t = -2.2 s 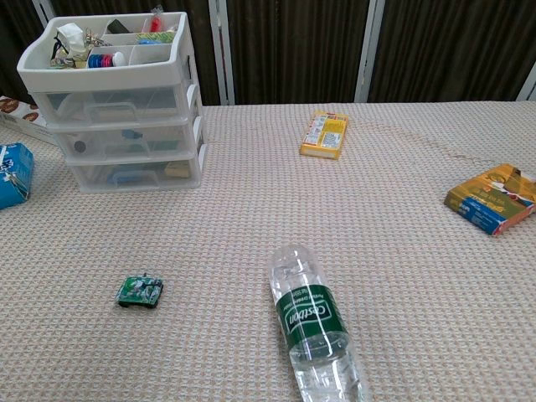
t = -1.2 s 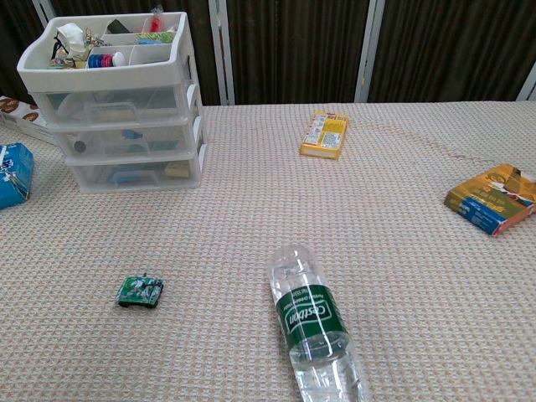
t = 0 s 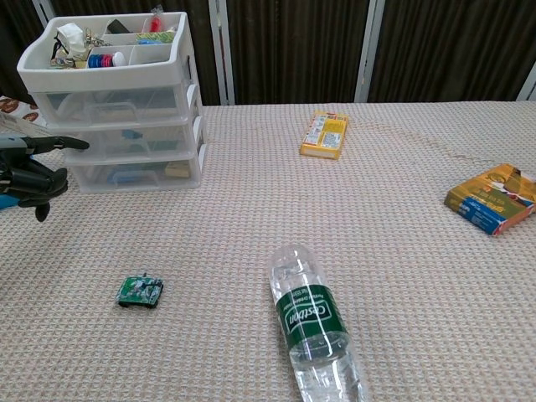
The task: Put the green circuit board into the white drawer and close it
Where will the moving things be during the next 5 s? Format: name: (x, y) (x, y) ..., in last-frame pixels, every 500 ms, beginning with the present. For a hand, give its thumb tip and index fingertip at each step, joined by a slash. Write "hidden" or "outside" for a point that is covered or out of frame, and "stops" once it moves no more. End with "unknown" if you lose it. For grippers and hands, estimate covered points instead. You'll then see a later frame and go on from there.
left robot hand: (40, 219)/(87, 146) (70, 215)/(105, 148) (90, 214)/(118, 152) (111, 215)/(129, 157) (120, 211)/(137, 153) (123, 209)/(142, 152) (122, 211)/(146, 156) (120, 214)/(150, 161) (84, 232)/(127, 174) (27, 196)/(90, 129) (5, 182)/(79, 140)

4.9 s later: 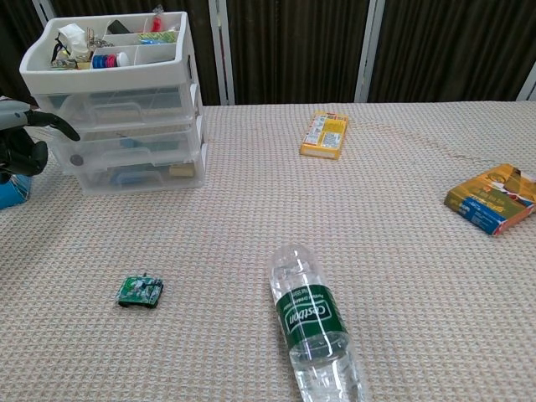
green circuit board: (140, 291) (140, 291) (140, 291) (140, 291) (140, 291) (140, 291) (140, 291) (140, 291) (143, 290) (139, 241) (103, 154)
translucent white plastic drawer: (129, 143) (127, 147) (120, 161) (112, 169) stops
left robot hand: (3, 182)/(78, 139) (11, 186)/(81, 150) (10, 194)/(70, 179) (11, 200)/(57, 181) (45, 209)/(67, 135) (26, 217)/(75, 121) (53, 291)/(108, 226) (102, 312)/(138, 266) (130, 308)/(156, 272) (130, 255)/(148, 228) (98, 169)/(112, 142)

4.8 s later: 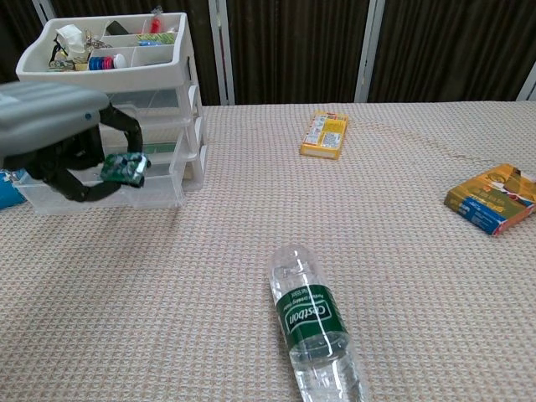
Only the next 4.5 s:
green circuit board: (124, 168) (71, 131) (95, 159) (100, 169) (100, 169) (100, 169) (104, 164) (109, 153) (117, 141) (119, 135)
translucent white plastic drawer: (110, 172) (110, 172) (110, 172) (110, 172) (110, 172) (110, 172) (113, 167) (117, 157) (124, 146) (128, 139)
left robot hand: (117, 185)/(134, 156) (68, 146)/(80, 121) (78, 164)/(97, 129) (73, 122)/(101, 124) (54, 159)/(81, 147) (41, 198)/(78, 176) (43, 212)/(93, 184) (43, 204)/(94, 168) (39, 198)/(90, 153) (38, 187)/(82, 140)

